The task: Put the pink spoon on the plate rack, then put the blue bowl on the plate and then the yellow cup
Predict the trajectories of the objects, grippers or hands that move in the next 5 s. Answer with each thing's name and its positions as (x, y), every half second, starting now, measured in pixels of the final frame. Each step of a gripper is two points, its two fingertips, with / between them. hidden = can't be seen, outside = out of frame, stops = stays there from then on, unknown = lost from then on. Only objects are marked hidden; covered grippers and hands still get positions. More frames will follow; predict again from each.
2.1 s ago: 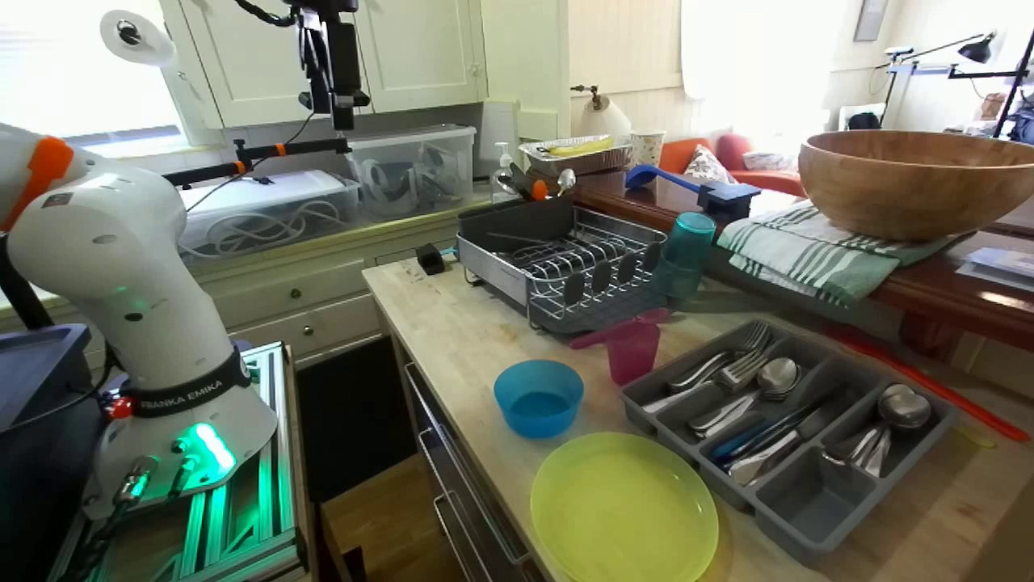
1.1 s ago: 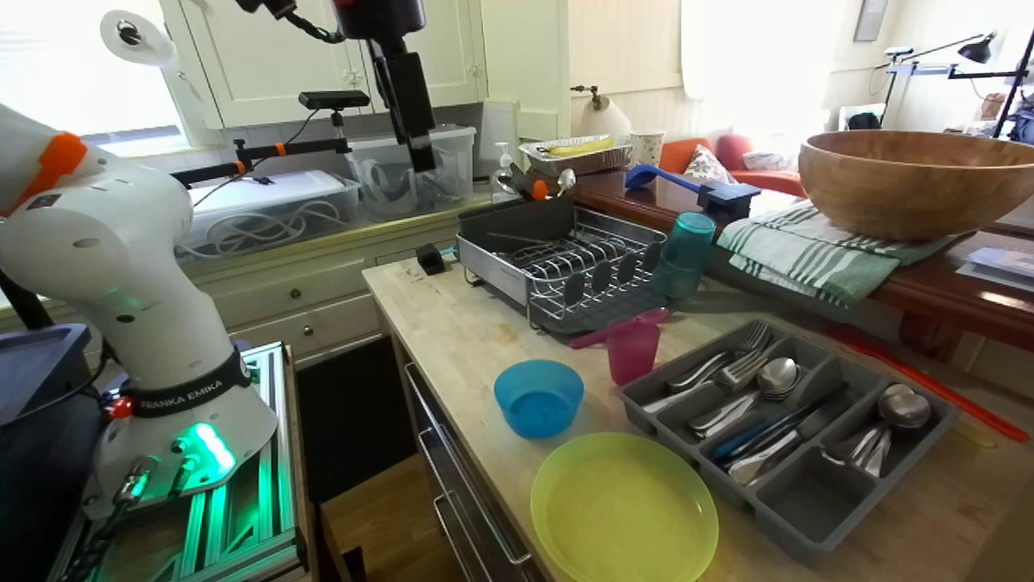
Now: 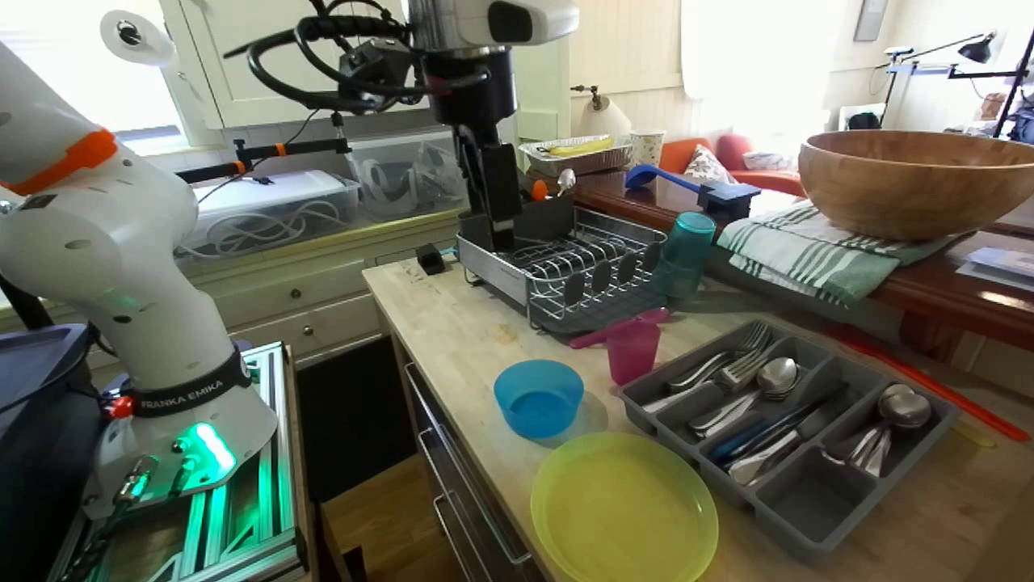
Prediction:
pink spoon: (622, 327) (622, 327) (622, 327) (622, 327) (622, 327) (623, 328) (633, 330) (639, 323) (637, 302) (637, 285) (642, 303)
gripper: (503, 250)/(481, 215) (572, 279)/(544, 239) (588, 315)/(559, 272) (595, 342)/(566, 297) (606, 359)/(577, 315) (614, 365)/(589, 329) (614, 355)/(606, 344) (617, 347)/(610, 338) (615, 324)/(607, 315) (613, 306)/(605, 297) (613, 326)/(601, 316)

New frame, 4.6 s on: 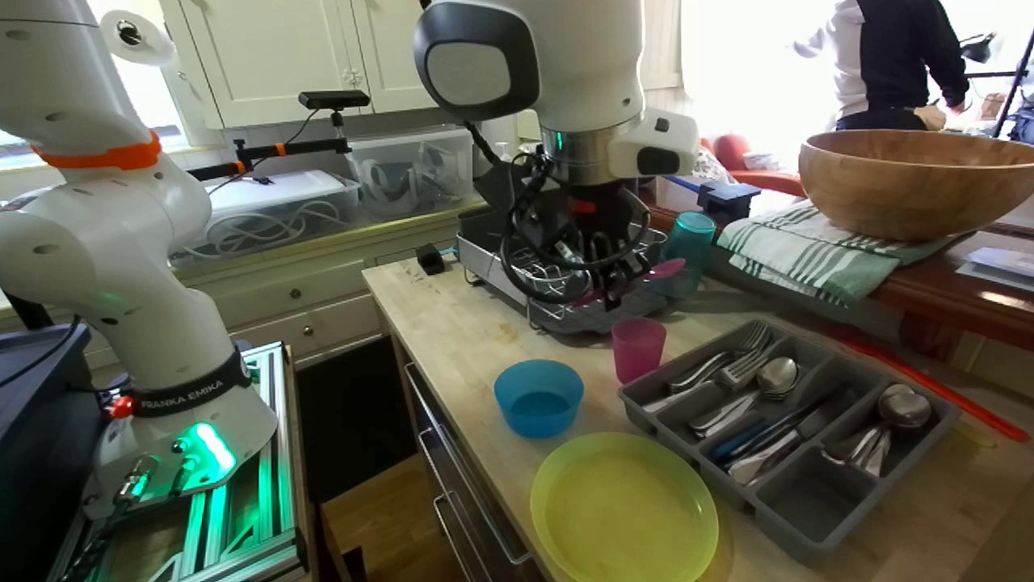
pink spoon: (637, 281) (644, 308) (679, 334) (714, 360) (730, 382) (736, 394) (740, 405) (743, 414) stops
gripper: (611, 308)/(601, 299) (619, 331)/(606, 321) (671, 361)/(656, 350) (701, 387)/(685, 376) (715, 403)/(699, 392) (733, 401)/(718, 391) (731, 393)/(716, 383) (759, 390)/(710, 357) (717, 328)/(668, 291) (653, 318)/(614, 279) (600, 327)/(568, 284)

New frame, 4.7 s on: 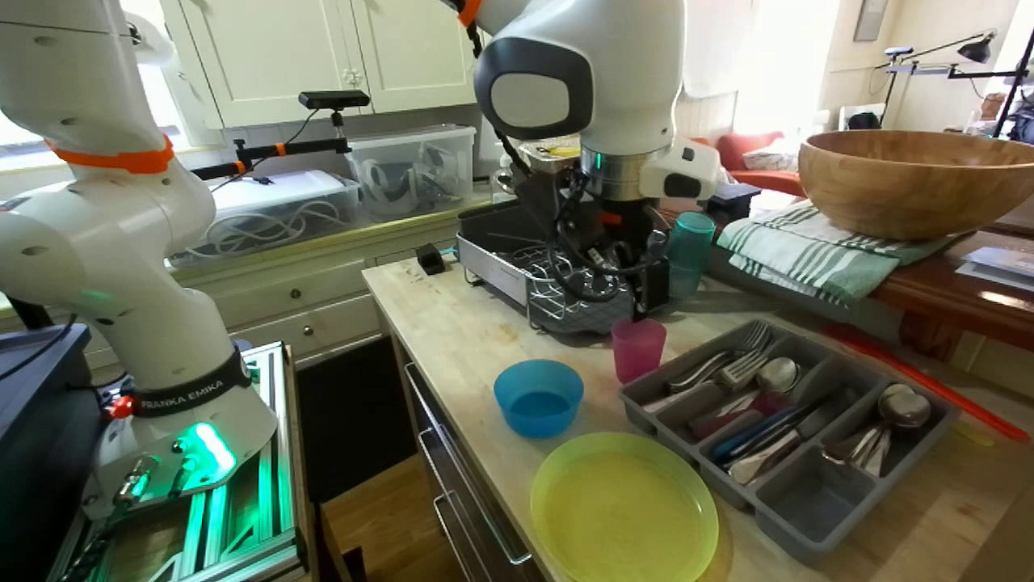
blue bowl: (538, 398) (538, 398) (538, 398) (538, 398) (538, 398) (538, 398) (538, 398) (533, 397) (539, 389) (545, 364) (543, 354)
gripper: (638, 319)/(601, 279) (576, 337)/(548, 291) (528, 380)/(509, 328) (512, 425)/(500, 367) (533, 425)/(524, 367) (530, 430)/(525, 373) (530, 432)/(528, 407) (535, 425)/(535, 423) (540, 418)/(540, 416) (548, 393)/(548, 391) (542, 388)/(542, 385)

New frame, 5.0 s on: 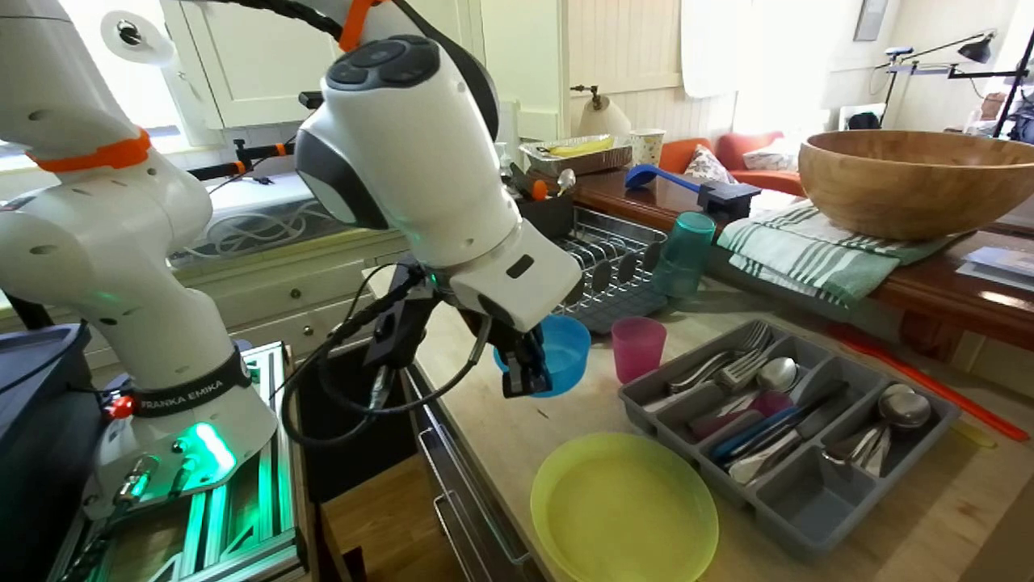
blue bowl: (543, 354) (550, 383) (564, 404) (578, 425) (588, 440) hidden hidden hidden (628, 500) stops
gripper: (542, 388)/(542, 385) (538, 426)/(539, 423) (570, 431)/(571, 428) (573, 468)/(573, 464) (574, 510)/(575, 506) (591, 527)/(591, 523) (610, 528)/(610, 524) (608, 542)/(611, 514) (627, 485)/(626, 407) (633, 410)/(623, 337) (644, 351)/(634, 293)

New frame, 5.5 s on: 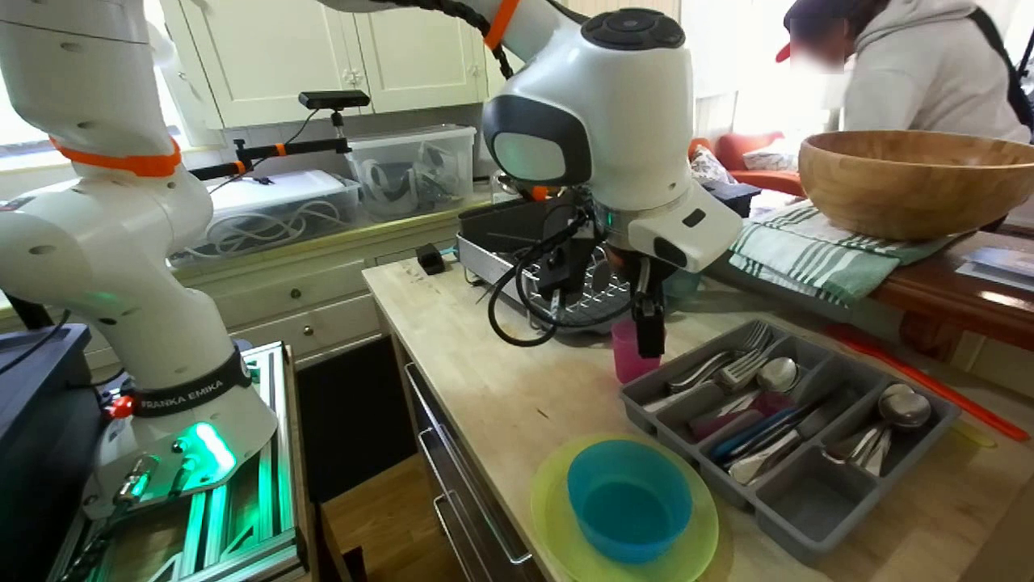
pink cup: (638, 349) (638, 350) (638, 351) (642, 339) (635, 316) (611, 298) (595, 306) (591, 332) (582, 380) (601, 421) (626, 444)
gripper: (649, 355)/(643, 301) (641, 370)/(639, 318) (639, 369)/(639, 339) (639, 356)/(639, 353) (640, 335)/(640, 333) (608, 310)/(607, 307) (594, 310)/(594, 307) (584, 349)/(584, 346) (569, 407)/(570, 402) (575, 453)/(577, 448) (618, 475)/(619, 470)

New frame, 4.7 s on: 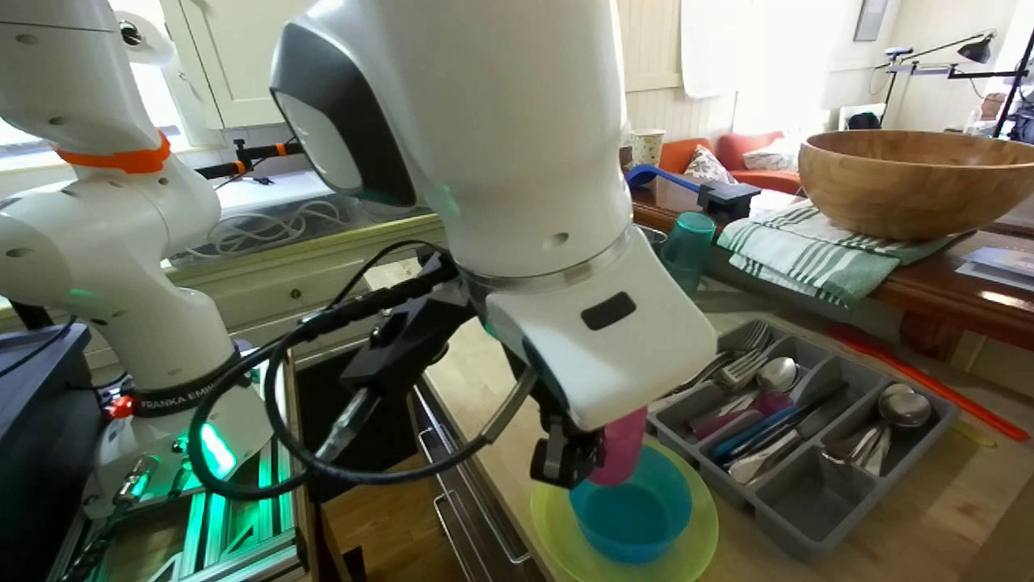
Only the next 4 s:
pink cup: (609, 433) (634, 447) (637, 441) (630, 449) (625, 461) (620, 478) stops
gripper: (590, 461)/(591, 456) (625, 477)/(626, 472) (630, 471)/(631, 467) (624, 478)/(624, 474) (622, 488)/(622, 483) (621, 514)/(622, 458) (629, 517)/(629, 428) (647, 449)/(639, 368) (626, 382)/(614, 314)

